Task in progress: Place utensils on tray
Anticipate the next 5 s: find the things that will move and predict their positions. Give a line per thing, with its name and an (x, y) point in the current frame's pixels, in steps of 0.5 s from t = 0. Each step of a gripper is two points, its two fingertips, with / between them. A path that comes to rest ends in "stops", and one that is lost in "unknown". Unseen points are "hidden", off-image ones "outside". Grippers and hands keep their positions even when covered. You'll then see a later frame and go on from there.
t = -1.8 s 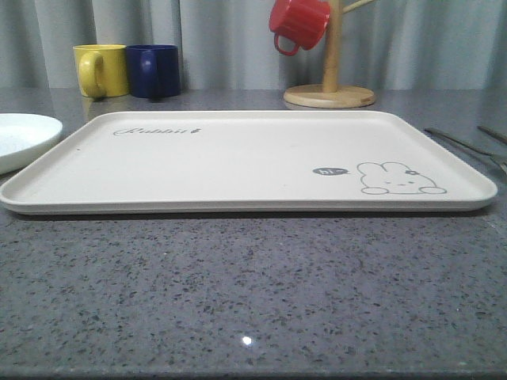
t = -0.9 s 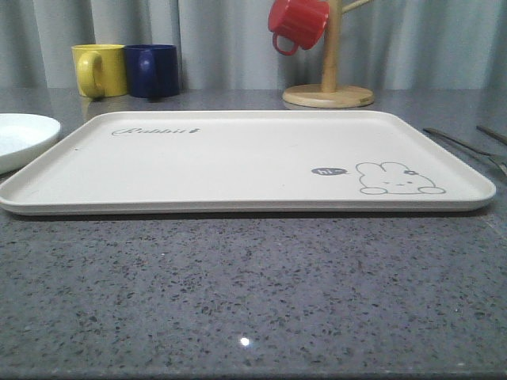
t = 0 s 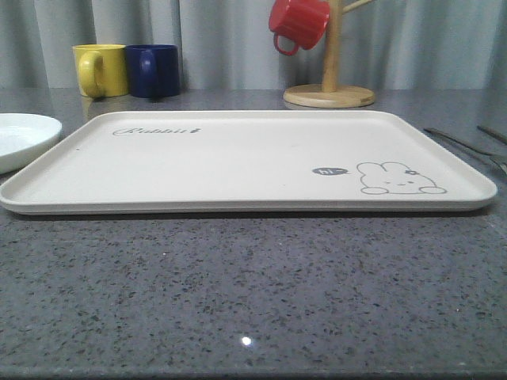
white plate: (22, 142) (22, 142) (22, 142) (22, 142) (22, 142) (19, 137) (17, 112) (50, 45) (158, 93) (176, 135) (177, 146)
robot's left gripper: outside outside outside outside outside outside outside outside (122, 108)/(124, 107) (144, 154)/(147, 153) (131, 147)/(154, 138)

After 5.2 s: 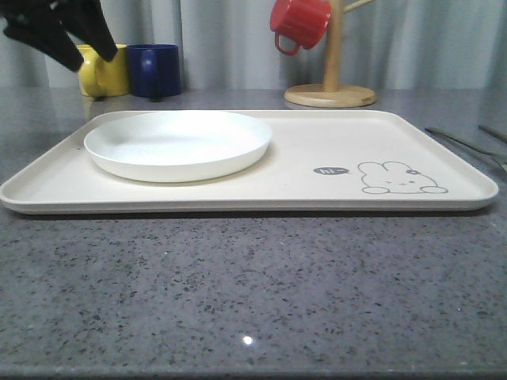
metal fork: (474, 149) (474, 149) (474, 149) (474, 149) (474, 149) (474, 149) (474, 149) (474, 149) (474, 149) (438, 127) (403, 105)
robot's left gripper: (117, 91)/(141, 81) outside outside stops
robot's right gripper: outside outside outside outside outside outside outside (490, 89)/outside (459, 148)/(502, 143) (471, 155)/(480, 154) (438, 84)/(444, 84)

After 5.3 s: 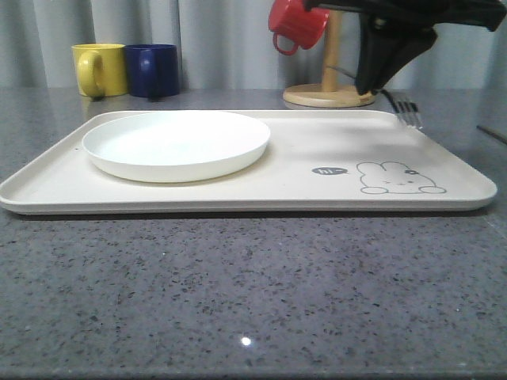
metal fork: (382, 92) (355, 118) (328, 145) (318, 155) stops
pair of metal chopsticks: (495, 135) (495, 135) (495, 135) (495, 135) (495, 135) (495, 135) (492, 137) (489, 116) (429, 107) (369, 135) (363, 157)
robot's right gripper: (356, 94)/(362, 94) (300, 147)/(305, 147) (292, 156)/(316, 157) (334, 88)/(374, 88) outside outside outside outside (411, 104)/(424, 104) (355, 144)/(366, 145) (348, 160)/(369, 160)

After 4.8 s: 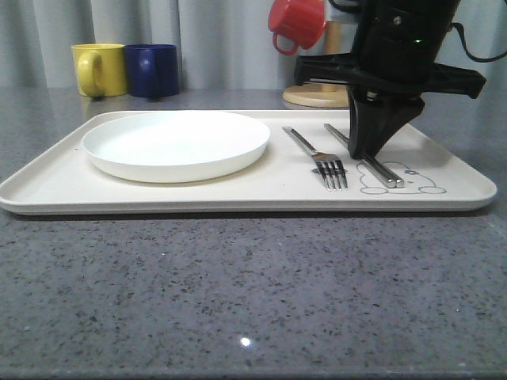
metal spoon: hidden hidden hidden hidden hidden hidden (485, 77) (422, 115) (406, 143) (406, 156) (406, 156)
robot's right gripper: (353, 160)/(364, 160) (346, 143)/(380, 144) (498, 57)/outside outside outside outside (477, 82)/(483, 82) (396, 98)/(402, 98) (385, 156)/(391, 155) (371, 147)/(409, 144) (449, 45)/(490, 43)

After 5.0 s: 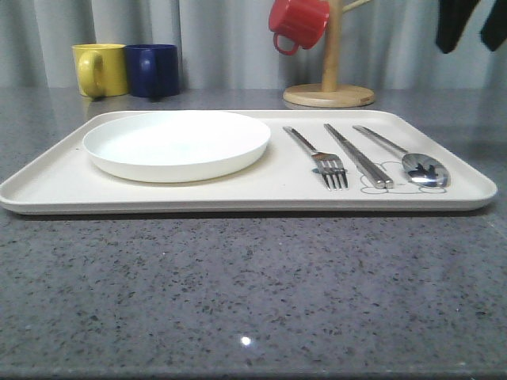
robot's right gripper: (449, 45)/(490, 43) outside outside stops

